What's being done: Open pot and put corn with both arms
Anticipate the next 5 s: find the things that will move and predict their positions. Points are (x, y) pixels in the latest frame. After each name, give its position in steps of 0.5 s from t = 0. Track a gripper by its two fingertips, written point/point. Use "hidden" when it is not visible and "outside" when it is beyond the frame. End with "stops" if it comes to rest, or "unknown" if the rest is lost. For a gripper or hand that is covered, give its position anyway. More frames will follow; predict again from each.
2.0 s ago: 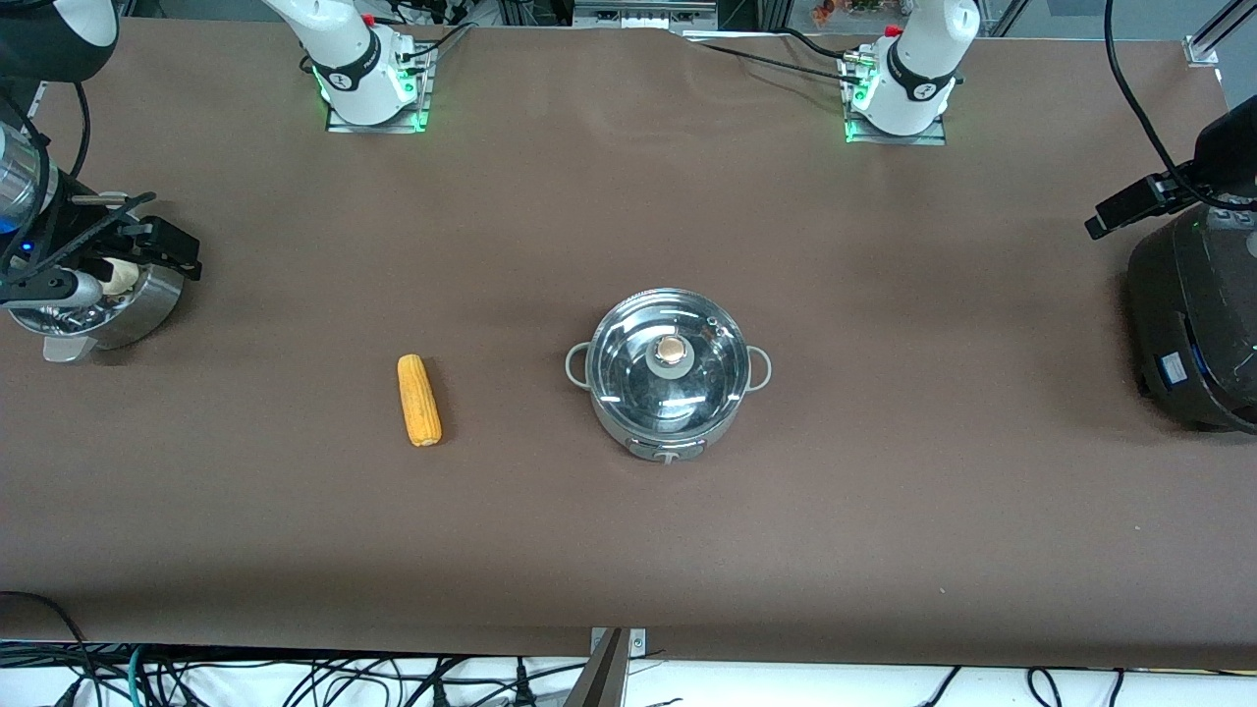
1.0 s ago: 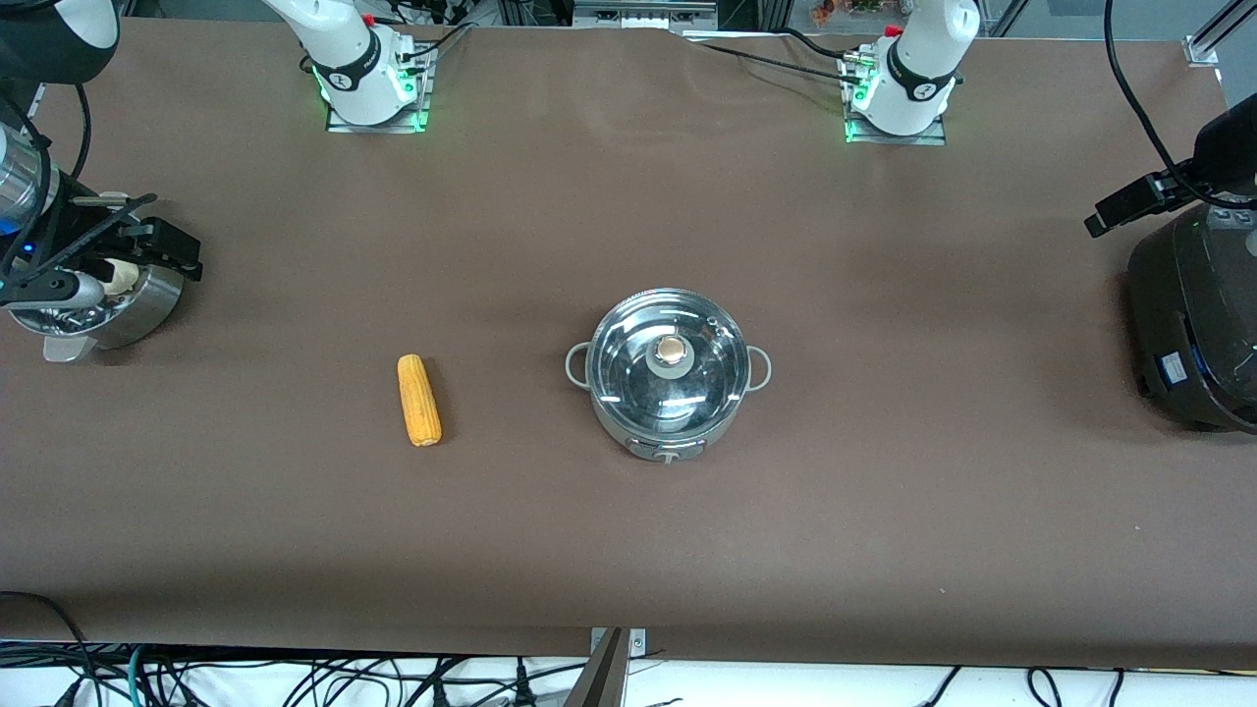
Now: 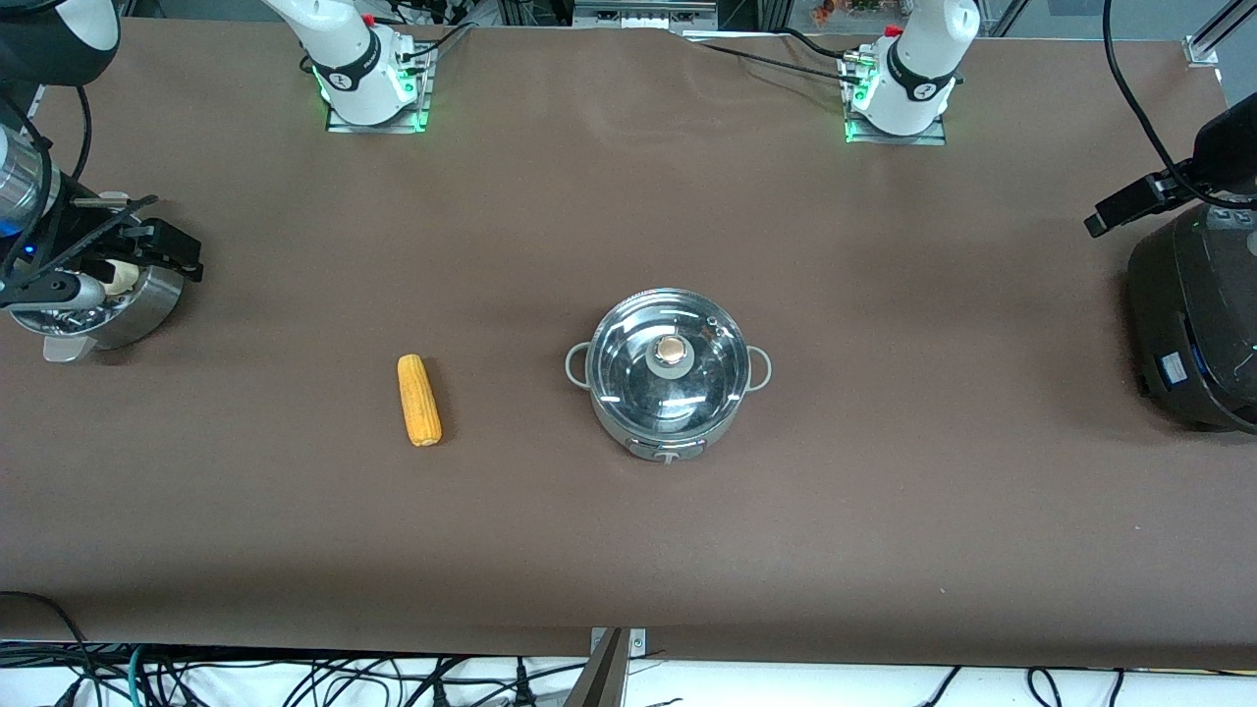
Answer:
yellow corn cob: (418, 399) (418, 399) (418, 399) (418, 399) (418, 399) (418, 399) (418, 399) (417, 400) (415, 402) (408, 403) (374, 389)
glass pot lid with knob: (670, 361) (670, 361) (670, 361) (670, 361) (670, 361) (670, 361) (670, 361) (670, 362) (671, 364) (676, 366) (730, 373)
robot's left gripper: (1091, 227)/(1160, 202) (1088, 226)/(1158, 202) (1014, 227)/(1081, 204) (814, 277)/(880, 251) (691, 309)/(754, 292) (635, 325)/(695, 318) (638, 337)/(697, 334) (640, 344)/(694, 343) (646, 348)/(696, 347) (655, 349)/(686, 350) (706, 355)/(740, 353)
robot's right gripper: (115, 275)/(195, 274) (115, 276)/(196, 275) (127, 281)/(205, 279) (205, 332)/(272, 328) (308, 397)/(367, 389) (374, 406)/(428, 392) (375, 412)/(426, 394) (380, 411)/(431, 394) (397, 409)/(421, 401) (394, 412)/(418, 404) (360, 397)/(382, 390)

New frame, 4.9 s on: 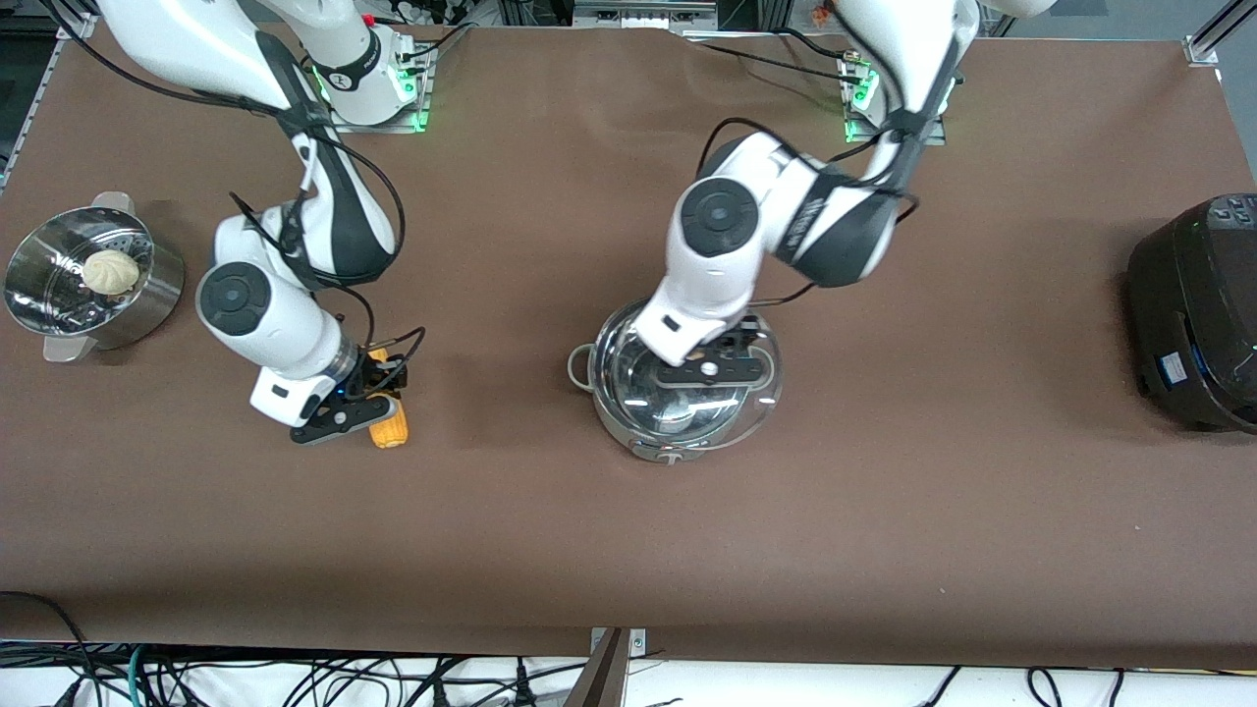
yellow corn cob: (385, 397) (339, 360) (490, 331) (612, 324) (652, 356) (661, 372) (669, 385) stops
glass pot lid with knob: (695, 371) (860, 379) (957, 384) (989, 365) (952, 351) (939, 350) stops
robot's left gripper: (681, 353)/(714, 352) (848, 362)/(887, 360) (1012, 383)/(1047, 386) (987, 351)/(1018, 353) (950, 341)/(978, 342) (937, 342)/(971, 341) (945, 347)/(997, 345) (974, 343)/(1029, 335) (992, 345)/(1050, 336) (1020, 352)/(1081, 341) (1032, 337)/(1096, 326)
robot's right gripper: (368, 402)/(393, 394) (323, 367)/(344, 361) (457, 335)/(479, 333) (602, 324)/(623, 324) (639, 359)/(659, 359) (648, 372)/(666, 372) (639, 374)/(687, 372) (580, 378)/(642, 370) (374, 371)/(447, 363) (216, 341)/(289, 345) (134, 305)/(204, 316)

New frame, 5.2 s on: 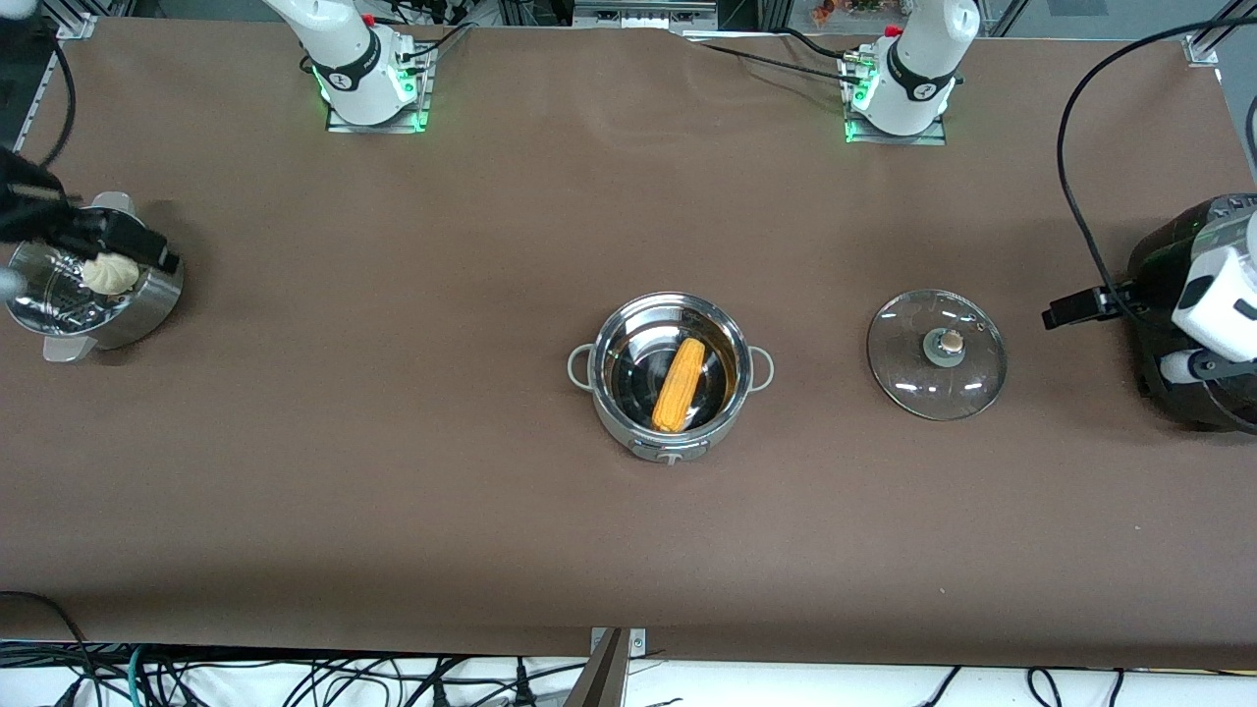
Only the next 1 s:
robot's left gripper: (1047, 320)/(1114, 309) (1065, 290)/(1136, 281) (1098, 249)/(1174, 240)
robot's right gripper: (103, 256)/(174, 268) (108, 219)/(188, 228) (124, 236)/(203, 241)

